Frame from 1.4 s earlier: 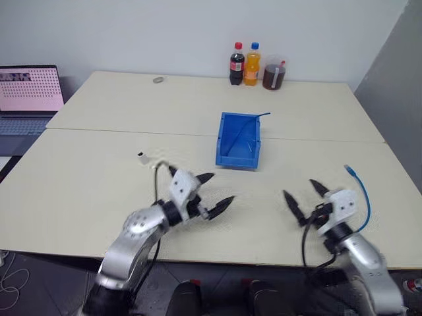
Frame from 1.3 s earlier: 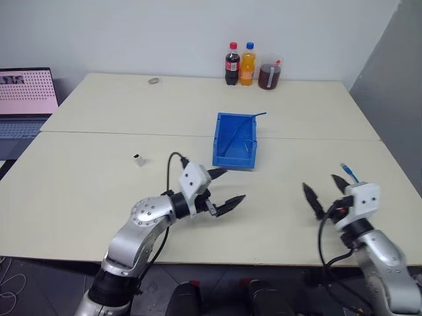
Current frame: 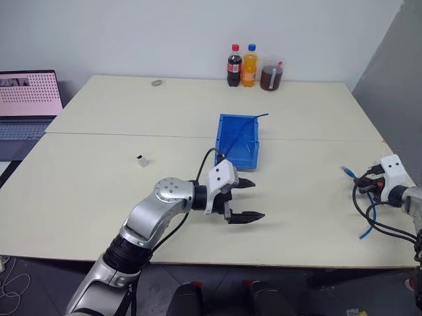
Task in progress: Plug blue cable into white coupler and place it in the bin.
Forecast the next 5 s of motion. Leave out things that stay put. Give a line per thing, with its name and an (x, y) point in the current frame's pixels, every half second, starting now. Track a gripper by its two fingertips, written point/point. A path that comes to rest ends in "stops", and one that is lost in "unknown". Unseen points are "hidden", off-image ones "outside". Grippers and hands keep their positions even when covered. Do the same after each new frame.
blue network cable: (372, 199) (310, 200) (260, 201) (255, 202) (254, 201) (256, 201) (269, 194) (287, 176) (296, 171) (299, 171) (300, 171)
left gripper: (256, 185)/(265, 215) (209, 193)/(222, 217) (176, 199)/(189, 220) (182, 196)/(193, 217) (200, 193)/(207, 212) (213, 197)/(216, 209) (221, 197)/(222, 201) (231, 186)/(231, 191) (235, 183)/(236, 187) (236, 183)/(236, 188) (229, 182)/(233, 189)
right gripper: (353, 182)/(355, 178) (282, 189)/(283, 186) (225, 198)/(226, 189) (224, 207)/(225, 187) (231, 217)/(236, 192) (236, 222)/(244, 195) (239, 224)/(249, 197) (236, 215)/(247, 192) (233, 191)/(244, 176) (233, 185)/(239, 176) (233, 180)/(235, 176)

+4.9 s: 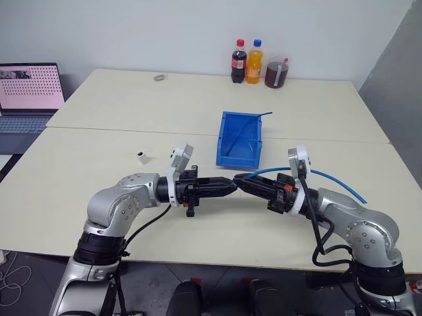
blue network cable: (301, 171) (299, 171) (298, 171) (296, 170) (296, 170) (297, 170) (298, 170) (297, 172) (291, 176) (285, 181) (276, 184)
white coupler: (142, 158) (142, 158) (144, 157) (145, 157) hidden hidden hidden hidden hidden (220, 207) (220, 207)
left gripper: (236, 184)/(237, 188) (203, 178)/(218, 190) (148, 169)/(176, 171) (127, 162)/(155, 158) (132, 159)/(157, 154) (136, 158)/(153, 153) (139, 160)/(151, 157) (146, 167)/(158, 166) (178, 183)/(186, 187) (210, 198)/(214, 208) (222, 205)/(225, 217)
right gripper: (233, 180)/(235, 176) (234, 180)/(236, 176) (235, 179)/(237, 175) (233, 180)/(235, 176) (234, 180)/(236, 176) (235, 180)/(236, 176) (236, 180)/(237, 176) (236, 181)/(238, 177) (231, 190)/(233, 185) (226, 198)/(228, 193) (220, 205)/(222, 199)

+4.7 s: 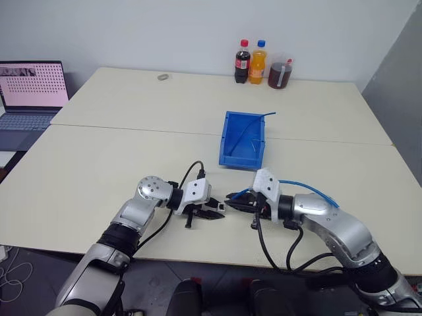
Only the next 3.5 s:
blue network cable: (282, 182) (274, 183) (271, 183) (266, 181) (264, 179) (268, 172) (269, 136) (269, 100)
white coupler: (220, 207) (219, 207) (219, 208) (219, 209) (219, 210) (224, 206) (232, 173) (240, 140)
left gripper: (222, 205)/(225, 217) (222, 205)/(225, 217) (222, 205)/(225, 217) (221, 206)/(225, 218) (221, 205)/(224, 219) (219, 196)/(222, 216) (208, 173)/(216, 196) (197, 151)/(211, 175)
right gripper: (224, 201)/(226, 196) (220, 205)/(221, 199) (219, 206)/(220, 199) (217, 208)/(219, 201) (217, 209)/(218, 202) (224, 200)/(226, 194) (243, 166)/(246, 157) (261, 132)/(267, 120)

